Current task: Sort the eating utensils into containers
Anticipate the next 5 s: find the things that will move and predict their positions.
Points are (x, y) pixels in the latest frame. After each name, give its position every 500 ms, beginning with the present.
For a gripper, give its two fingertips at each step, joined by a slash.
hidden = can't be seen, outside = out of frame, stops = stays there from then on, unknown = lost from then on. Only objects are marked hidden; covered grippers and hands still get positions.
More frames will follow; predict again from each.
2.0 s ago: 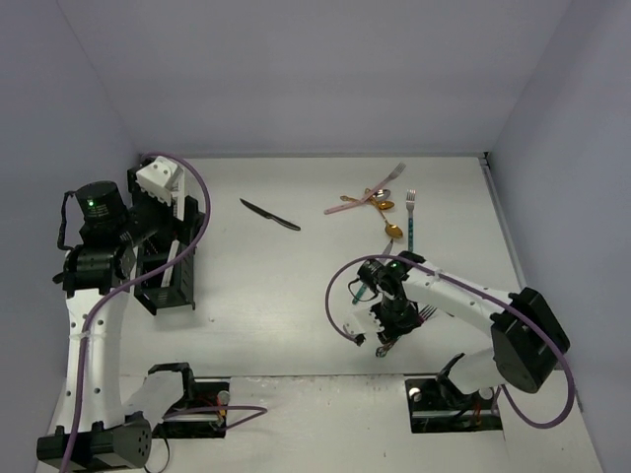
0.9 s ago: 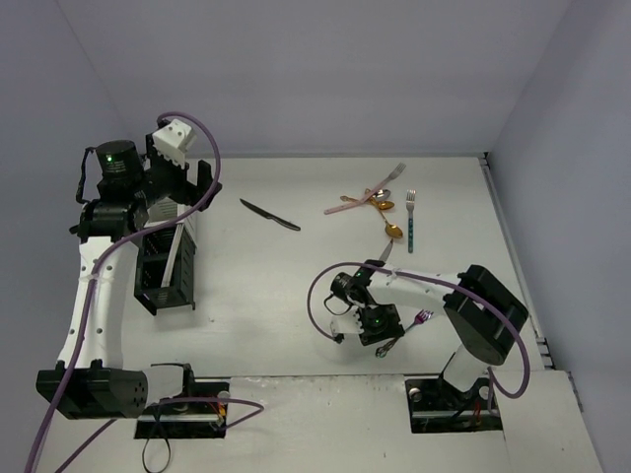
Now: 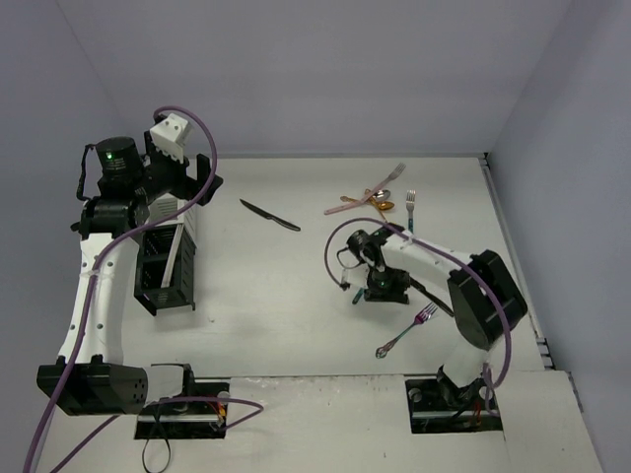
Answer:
black knife: (426, 294) (426, 294) (426, 294) (426, 295) (417, 286) (393, 241) (350, 215) (324, 213) (312, 219) (302, 218) (296, 217)
robot's left gripper: (189, 163)/(222, 179) (190, 164)/(223, 180) (189, 164)/(222, 180) (188, 160)/(221, 176) (186, 159)/(220, 175) (189, 165)/(222, 180) (223, 188)/(247, 189) (259, 205)/(284, 204) (266, 202)/(288, 199) (271, 201)/(294, 199) (280, 202)/(293, 201)
robot's right gripper: (407, 302)/(407, 288) (426, 285)/(431, 273) (421, 293)/(428, 282) (426, 302)/(429, 297) (417, 292)/(419, 289) (402, 262)/(404, 259) (359, 211)/(362, 208) (328, 222)/(330, 219) (315, 230)/(318, 227) (307, 229)/(309, 226) (299, 229)/(301, 226)

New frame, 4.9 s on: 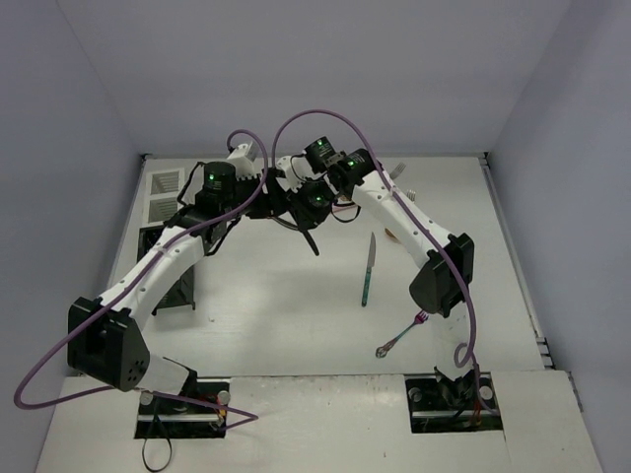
black knife: (297, 218) (294, 216) (241, 207) (148, 208) (140, 207) (146, 226) stops
iridescent purple fork: (406, 331) (406, 331) (406, 331) (406, 331) (406, 331) (406, 331) (406, 331) (406, 331) (406, 331) (406, 331) (396, 319)
robot's left gripper: (278, 202)/(294, 201) (287, 205)/(290, 204) (247, 203)/(250, 202) (127, 182)/(131, 182) (136, 201)/(140, 201) (138, 202)/(149, 202) (169, 184)/(187, 189) (320, 250)/(333, 264) (380, 310)/(395, 322) (395, 323)/(410, 337) (393, 317)/(403, 327)
robot's right gripper: (299, 230)/(301, 227) (297, 229)/(299, 225) (295, 229)/(313, 201) (339, 226)/(361, 204) (347, 243)/(368, 222) (371, 263)/(392, 245) (391, 253)/(414, 238) (454, 232)/(481, 236) (473, 223)/(499, 230) stops

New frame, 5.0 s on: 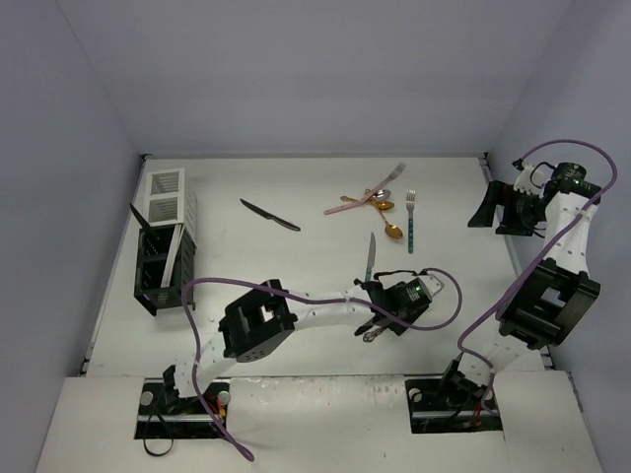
iridescent purple fork: (396, 319) (373, 304) (282, 220) (249, 189) (246, 192) (164, 126) (141, 136) (145, 155) (147, 157) (153, 172) (155, 176)
robot's left gripper: (392, 316)/(402, 325) (378, 303)/(380, 306) (319, 216)/(322, 218) (255, 197)/(258, 198) (236, 187)/(238, 188) (157, 124)/(161, 124) (137, 138)/(141, 138) (140, 155)/(143, 154) (143, 154)/(146, 153) (132, 152)/(154, 149) (61, 69)/(99, 66)
robot's right gripper: (469, 224)/(495, 230) (454, 225)/(478, 230) (417, 223)/(439, 224) (340, 204)/(355, 196) (296, 215)/(309, 205) (302, 222)/(317, 211) (318, 217)/(334, 209) (320, 222)/(336, 214) (320, 222)/(337, 214) (320, 223)/(337, 214) (329, 225)/(347, 216)

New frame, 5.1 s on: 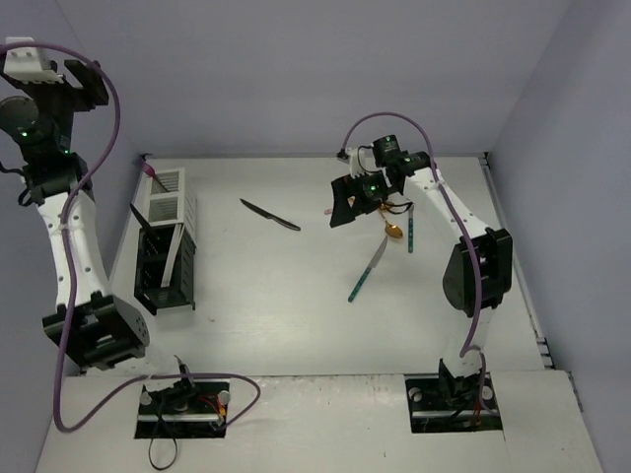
green-handled knife: (369, 268) (369, 268) (369, 268) (369, 268) (369, 268) (366, 267) (351, 266) (324, 267) (206, 192) (173, 194) (147, 201)
robot's left gripper: (59, 65)/(98, 64) (141, 177)/(180, 182) (161, 197)/(199, 207) (301, 259)/(324, 277) (357, 278)/(376, 293) (361, 267)/(374, 277) (358, 268)/(361, 270) (324, 253)/(327, 255) (209, 186)/(214, 187) (118, 167)/(124, 166) (128, 197)/(133, 196)
robot's right gripper: (331, 225)/(349, 216) (374, 259)/(398, 256) (367, 256)/(390, 258) (406, 232)/(429, 238) (449, 229)/(473, 239) (451, 229)/(475, 238) (452, 229)/(475, 237) (449, 229)/(470, 236) (435, 229)/(457, 235) (414, 227)/(446, 231) (410, 228)/(442, 232)

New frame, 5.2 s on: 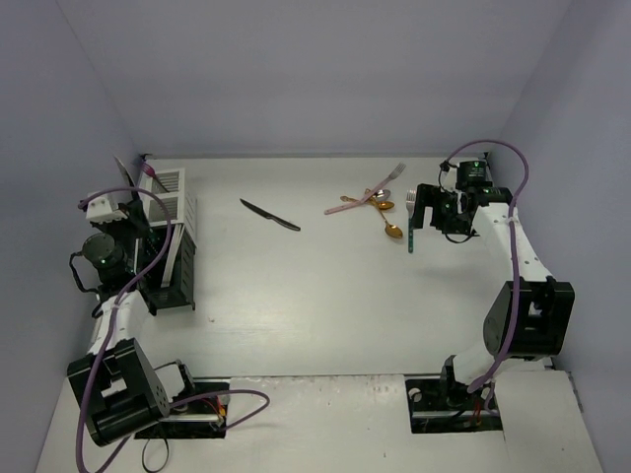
green-handled knife: (136, 204) (138, 215) (142, 230) (142, 230) (142, 230) (142, 230) (142, 230) (142, 230) (142, 230) (142, 230) hidden
green-handled fork: (410, 222) (410, 222) (410, 222) (410, 222) (410, 222) (399, 204) (377, 171) (332, 190) (285, 210) (268, 219) (246, 208)
robot's left gripper: (131, 201)/(136, 200) (128, 209)/(138, 206) (102, 188)/(129, 182) (111, 191)/(141, 189) (123, 214)/(153, 212) (124, 214)/(154, 212) (143, 176)/(165, 169) (248, 206)/(265, 204) (251, 213)/(266, 207) (251, 210)/(263, 204) (253, 207)/(255, 206)
robot's right gripper: (410, 226)/(441, 231) (407, 227)/(438, 231) (414, 228)/(443, 231) (422, 222)/(442, 225) (403, 221)/(421, 224) (409, 224)/(413, 225) (383, 179)/(387, 179) (287, 217)/(290, 214) (272, 221)/(275, 218) (266, 226)/(269, 223) (257, 234)/(275, 215)

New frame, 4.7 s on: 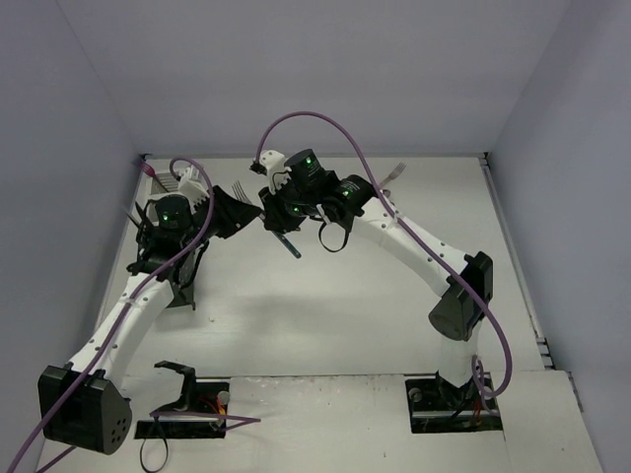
green-handled fork: (267, 220) (227, 198) (152, 144) (142, 142) (145, 144) (153, 164) (158, 174) stops
robot's left gripper: (255, 210)/(259, 207) (225, 189)/(227, 188) (118, 113)/(121, 112) (135, 132)/(138, 131) (137, 133)/(140, 132) (130, 136)/(152, 130) (147, 101)/(180, 105) (251, 201)/(287, 200) (271, 218)/(299, 203) (276, 208)/(299, 191) (285, 222)/(311, 209)
robot's right gripper: (266, 226)/(269, 223) (259, 232)/(283, 204) (294, 208)/(320, 186) (301, 212)/(327, 191) (302, 211)/(328, 190) (303, 210)/(328, 190) (306, 220)/(327, 206) (372, 197)/(400, 189) (386, 205)/(415, 198) (389, 214)/(417, 207) (391, 215)/(419, 208)

